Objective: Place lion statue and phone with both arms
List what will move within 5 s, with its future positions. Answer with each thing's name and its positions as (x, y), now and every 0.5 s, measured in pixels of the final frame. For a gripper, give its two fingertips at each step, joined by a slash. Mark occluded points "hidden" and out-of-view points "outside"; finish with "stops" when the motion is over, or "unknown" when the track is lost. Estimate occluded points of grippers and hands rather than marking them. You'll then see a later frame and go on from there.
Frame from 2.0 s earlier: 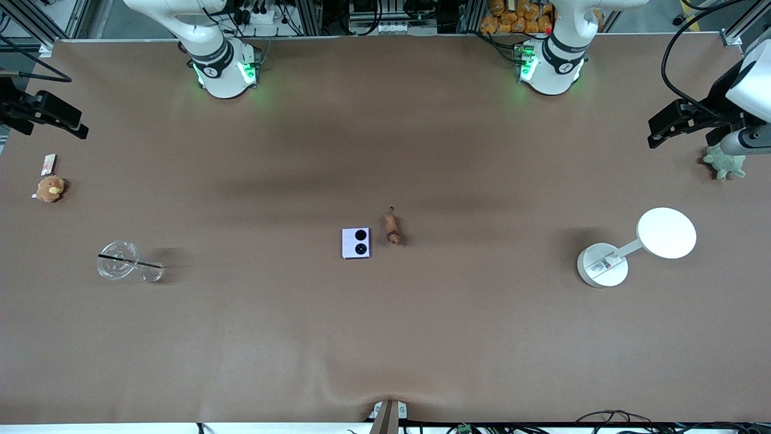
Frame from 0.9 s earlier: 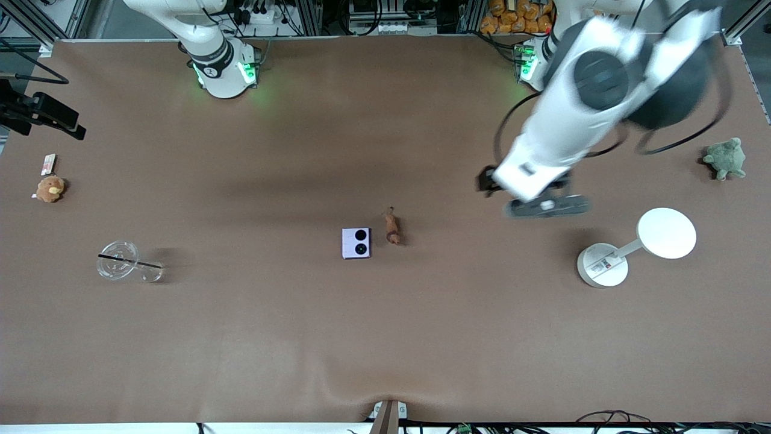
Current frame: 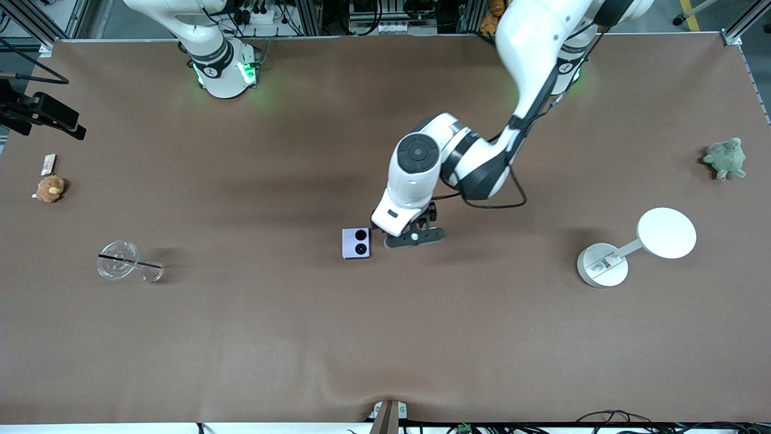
brown lion statue: hidden hidden hidden hidden hidden (552, 248) hidden hidden hidden (571, 260) (568, 263)
robot's left gripper: (384, 230)/(418, 225) (379, 233)/(410, 228) (390, 234)/(403, 232) (416, 254)/(429, 251) (489, 264)/(503, 260) (550, 269)/(564, 266) (547, 267)/(560, 265) (563, 268)/(576, 268) (564, 268)/(577, 268) (569, 269)/(582, 270) (561, 270)/(574, 271)
robot's right gripper: (32, 131)/(82, 135) (32, 131)/(82, 135) (32, 131)/(82, 135) (32, 131)/(82, 135) (36, 131)/(88, 133) (81, 141)/(132, 137) (130, 160)/(177, 152) (207, 199)/(249, 187) (248, 237)/(286, 225) (318, 244)/(353, 238) (334, 243)/(366, 239)

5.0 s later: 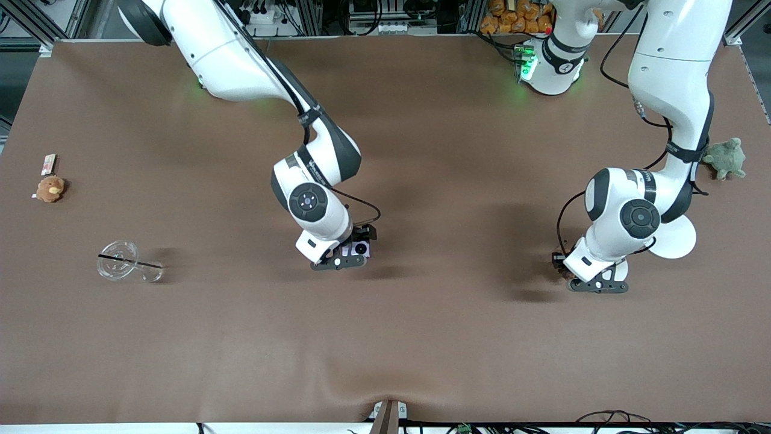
lavender flip phone: (355, 242) (355, 242) (355, 242) (352, 244) (347, 245) (337, 246) (271, 237) (199, 249) (191, 259) (193, 265) (195, 267)
robot's left gripper: (561, 270)/(574, 271) (555, 271)/(583, 272) (557, 264)/(594, 267) (593, 241)/(638, 243) (634, 201)/(689, 202) (675, 156)/(729, 154) (670, 147)/(722, 146) (643, 146)/(695, 146) (638, 147)/(689, 146) (639, 147)/(689, 147) (636, 153)/(686, 153)
robot's right gripper: (335, 243)/(367, 240) (339, 244)/(370, 241) (339, 245)/(369, 242) (343, 246)/(373, 242) (345, 247)/(371, 244) (323, 250)/(351, 249) (254, 235)/(285, 239) (179, 252)/(210, 251) (175, 267)/(203, 265) stops

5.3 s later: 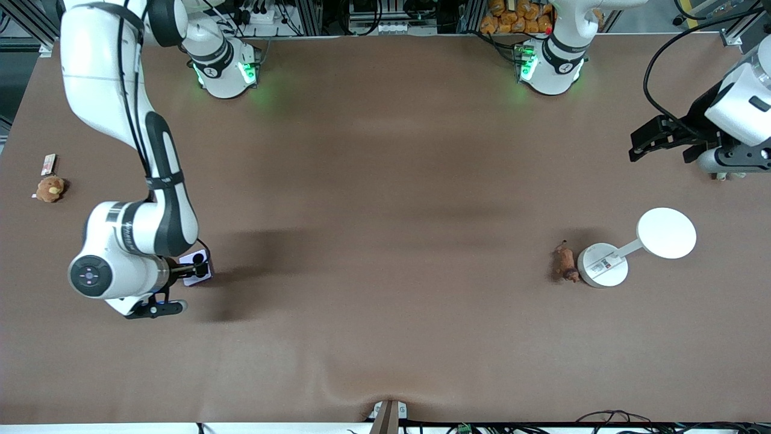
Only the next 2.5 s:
robot's right gripper: (166, 273)/(201, 269) (127, 272)/(168, 267) (70, 208)/(116, 202) (64, 149)/(112, 148) (54, 148)/(102, 149) (55, 147)/(102, 148)

